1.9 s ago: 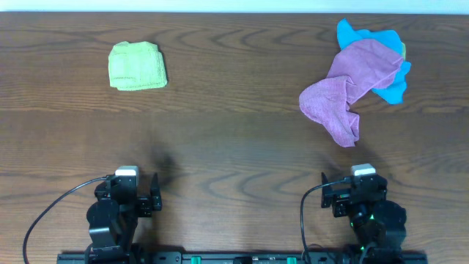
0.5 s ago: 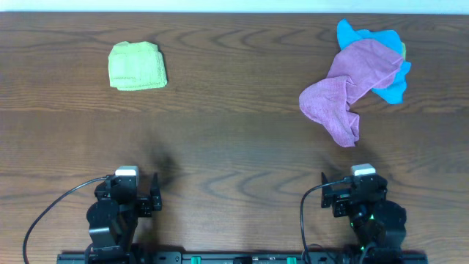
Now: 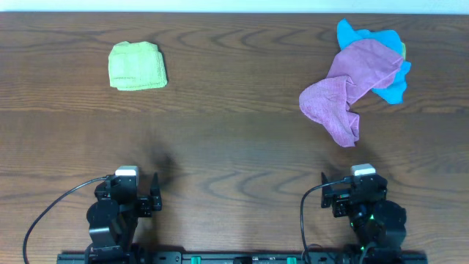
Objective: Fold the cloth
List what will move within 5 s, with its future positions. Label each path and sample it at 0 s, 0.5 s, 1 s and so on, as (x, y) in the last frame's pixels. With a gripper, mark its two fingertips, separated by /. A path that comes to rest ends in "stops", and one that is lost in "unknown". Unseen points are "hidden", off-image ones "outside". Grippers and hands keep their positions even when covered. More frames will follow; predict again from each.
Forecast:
purple cloth: (363, 70) (363, 70) (363, 70) (363, 70) (363, 70) (363, 70) (362, 70) (360, 70) (348, 73) (330, 76) (262, 89)
robot's right gripper: (323, 174)/(361, 168) (334, 157)/(374, 158) (345, 99)/(385, 104) (362, 70)/(398, 81) (358, 70)/(392, 81) (368, 67)/(393, 85) (361, 76)/(373, 86) (363, 81)/(363, 81) (376, 67)/(376, 67) (331, 75)/(331, 75) (269, 93)/(269, 93)

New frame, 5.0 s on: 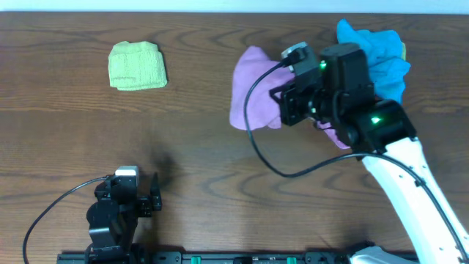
purple cloth: (262, 89) (226, 118) (213, 129) (214, 129) (215, 128) (215, 128) (215, 128) (215, 129) (216, 133) (225, 127) (226, 130)
robot's left gripper: (119, 174)/(156, 175) (119, 174)/(156, 175) (119, 174)/(156, 175) (119, 173)/(156, 175) (120, 175)/(155, 173) (120, 175)/(155, 173) (120, 175)/(155, 173) (120, 175)/(155, 173) (121, 175)/(156, 173) (135, 162)/(161, 157) (147, 170)/(159, 156)
robot's right gripper: (269, 93)/(269, 93) (223, 123)/(223, 123) (231, 105)/(264, 92) (245, 134)/(270, 121) (240, 150)/(261, 137) (236, 150)/(253, 139) (232, 147)/(247, 137) (228, 147)/(240, 138) (236, 149)/(236, 149) (232, 111)/(232, 111) (222, 118)/(222, 118)

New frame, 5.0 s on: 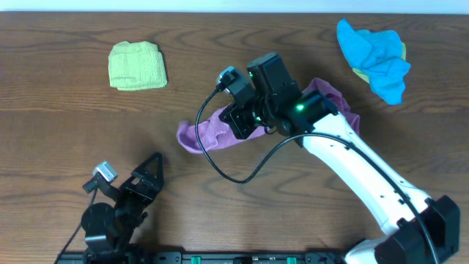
purple cloth: (226, 130) (229, 137) (229, 137) (230, 136) (230, 136) (230, 136) (230, 136) (230, 136) (230, 136) (231, 130) (245, 107)
robot's left gripper: (147, 168)/(159, 155) (157, 184)/(162, 163) (175, 174)/(180, 151) (181, 158)/(189, 133) (192, 163)/(210, 138) (184, 162)/(208, 141) (185, 161)/(209, 145) (186, 156)/(204, 145) (192, 153)/(193, 152) (190, 137)/(191, 137) (195, 88)/(196, 88)
robot's right gripper: (221, 118)/(221, 118) (242, 133)/(242, 133) (253, 141)/(253, 141) (253, 145)/(253, 145) (252, 145)/(252, 145) (252, 145)/(252, 145) (252, 145)/(252, 145) (252, 145)/(252, 145) (252, 145)/(252, 145) (255, 141)/(255, 141) (269, 89)/(269, 89)

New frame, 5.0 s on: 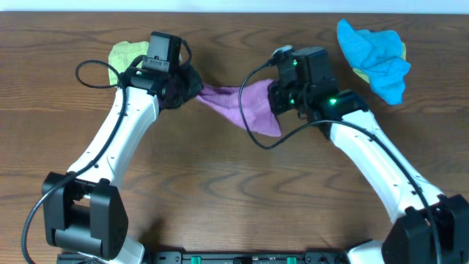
purple cloth: (245, 105) (240, 76) (231, 57) (233, 84) (229, 102) (232, 121) (233, 126) (234, 131) (231, 124) (231, 121) (232, 119)
robot's left gripper: (195, 85)/(196, 85) (185, 56)/(185, 55) (180, 45)/(180, 45) (184, 94)/(184, 94) (182, 125)/(183, 125) (191, 160)/(192, 159) (195, 187)/(196, 186) (195, 157)/(195, 156) (192, 127)/(193, 127) (188, 113)/(188, 112) (190, 110)/(191, 109)
robot's right gripper: (270, 86)/(270, 86) (275, 51)/(275, 51) (278, 46)/(278, 46) (281, 85)/(281, 85) (277, 112)/(277, 112) (281, 144)/(281, 144) (286, 167)/(286, 167) (284, 141)/(284, 141) (282, 119)/(282, 119) (275, 100)/(275, 100) (276, 104)/(276, 104)

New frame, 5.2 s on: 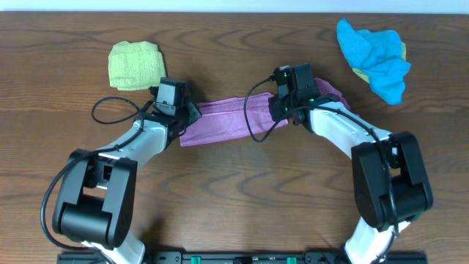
purple cloth: (233, 119) (234, 118) (234, 118) (234, 118) (234, 118) (234, 118) (233, 118) (233, 117) (228, 118) (222, 119) (216, 119)
robot's left gripper: (190, 110)/(192, 109) (182, 111)/(195, 103) (176, 110)/(194, 101) (188, 104)/(188, 104) (200, 118)/(200, 118) stops
robot's right gripper: (277, 102)/(277, 102) (273, 106)/(293, 100) (274, 100)/(303, 93) (271, 104)/(301, 104) (268, 110)/(294, 114) (267, 112)/(292, 118) (269, 115)/(289, 122) (265, 110)/(279, 115) (270, 109)/(270, 109) (251, 106)/(251, 106) (234, 104)/(234, 104)

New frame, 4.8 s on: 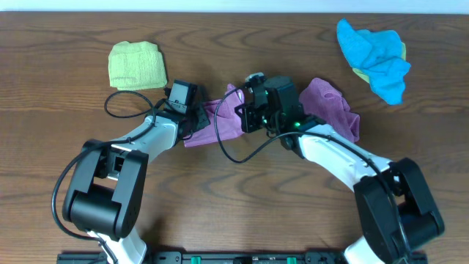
purple cloth: (218, 120) (214, 118) (210, 117) (207, 117) (205, 117) (202, 120) stops
robot's left gripper: (200, 119)/(201, 119) (198, 118)/(199, 118) (172, 111)/(172, 111) (159, 114)/(160, 114) (156, 114)/(157, 114) (149, 115)/(149, 115) (149, 115)/(149, 115) (149, 115)/(149, 115) (149, 115)/(149, 115) (137, 117)/(148, 110) (145, 123)/(167, 106)
robot's right gripper: (236, 109)/(236, 109) (226, 100)/(226, 100) (223, 102)/(223, 102) (215, 102)/(215, 102) (204, 104)/(204, 104) (197, 116)/(197, 116) (195, 117)/(195, 117) (188, 126)/(193, 122) (175, 142)/(187, 132) (183, 136)/(208, 120) (237, 115)/(260, 105)

